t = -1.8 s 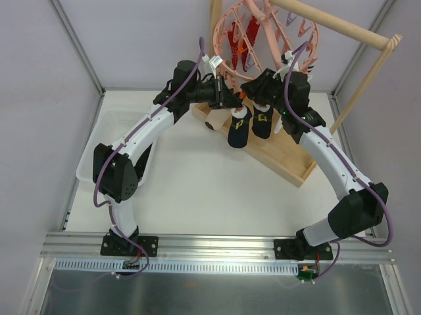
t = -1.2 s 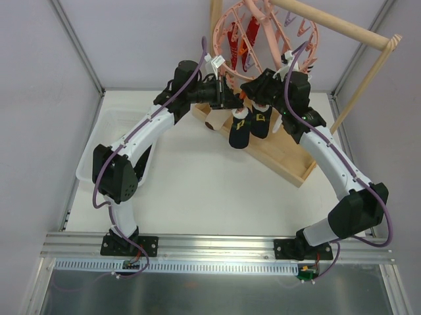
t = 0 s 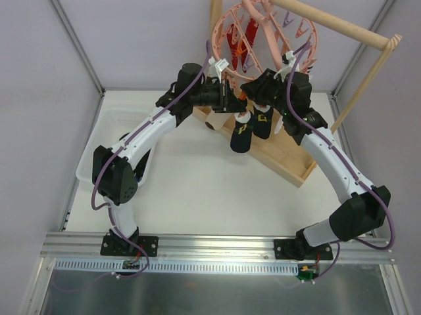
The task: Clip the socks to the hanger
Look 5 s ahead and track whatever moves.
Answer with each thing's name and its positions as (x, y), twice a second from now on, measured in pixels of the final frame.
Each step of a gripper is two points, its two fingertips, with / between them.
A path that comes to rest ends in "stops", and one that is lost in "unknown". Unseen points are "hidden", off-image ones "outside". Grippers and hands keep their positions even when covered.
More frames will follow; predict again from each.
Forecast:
navy Santa sock: (241, 129) (241, 128) (240, 130) (239, 131) (236, 129) (236, 126) (236, 122) (239, 121) (242, 120) (239, 122) (240, 123)
robot's left gripper: (246, 109)/(247, 109) (245, 108)/(246, 108) (245, 113)/(245, 113) (243, 113)/(243, 113) (238, 112)/(239, 112) (236, 103)/(236, 103) (242, 105)/(243, 105) (244, 101)/(245, 100) (245, 100)/(246, 99) (243, 105)/(244, 105) (244, 104)/(244, 104)

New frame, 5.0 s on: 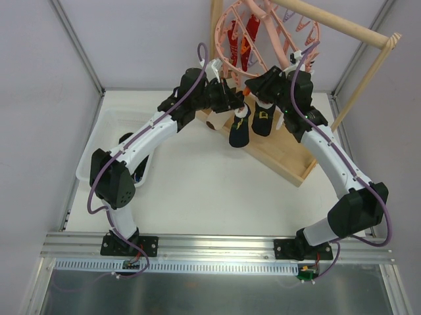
navy Santa sock: (239, 123) (243, 121) (245, 119) (245, 119) (245, 119) (246, 120) (247, 120) (246, 120) (251, 113) (248, 115) (251, 112)
orange clothespin: (247, 90) (247, 89) (246, 89) (246, 89) (246, 89) (245, 90) (245, 91) (248, 91) (256, 90) stops
robot's left gripper: (244, 104)/(244, 104) (245, 99)/(246, 98) (247, 99)/(247, 99) (245, 98)/(246, 98) (247, 99)/(247, 99) (248, 100)/(248, 100) (248, 100)/(248, 100) (248, 100)/(248, 100) (234, 108)/(246, 105) (179, 121)/(195, 118) (157, 147)/(176, 144)
robot's right gripper: (248, 81)/(251, 83) (247, 82)/(251, 83) (247, 81)/(250, 83) (246, 81)/(249, 83) (246, 82)/(249, 84) (246, 82)/(249, 84) (245, 82)/(250, 84) (241, 83)/(254, 90) (242, 87)/(259, 93) (262, 105)/(283, 107) (271, 149)/(291, 151)

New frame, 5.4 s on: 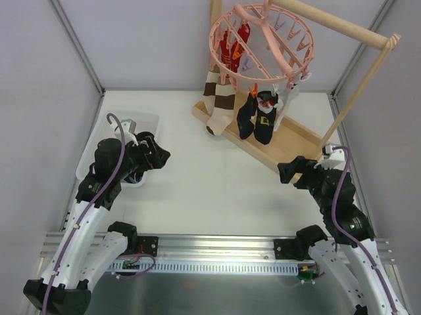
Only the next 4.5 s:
robot's left gripper: (148, 154)/(169, 153) (149, 155)/(170, 153) (152, 154)/(172, 151) (134, 137)/(153, 125) (122, 144)/(143, 134) (120, 150)/(143, 142) (126, 149)/(149, 143) (133, 148)/(154, 144) stops
robot's right gripper: (280, 164)/(301, 166) (279, 163)/(301, 165) (276, 156)/(298, 157) (275, 131)/(299, 133) (279, 86)/(306, 88) (264, 76)/(291, 73) (271, 122)/(296, 119) (261, 122)/(284, 123) (261, 118)/(284, 119) (263, 120)/(286, 120)

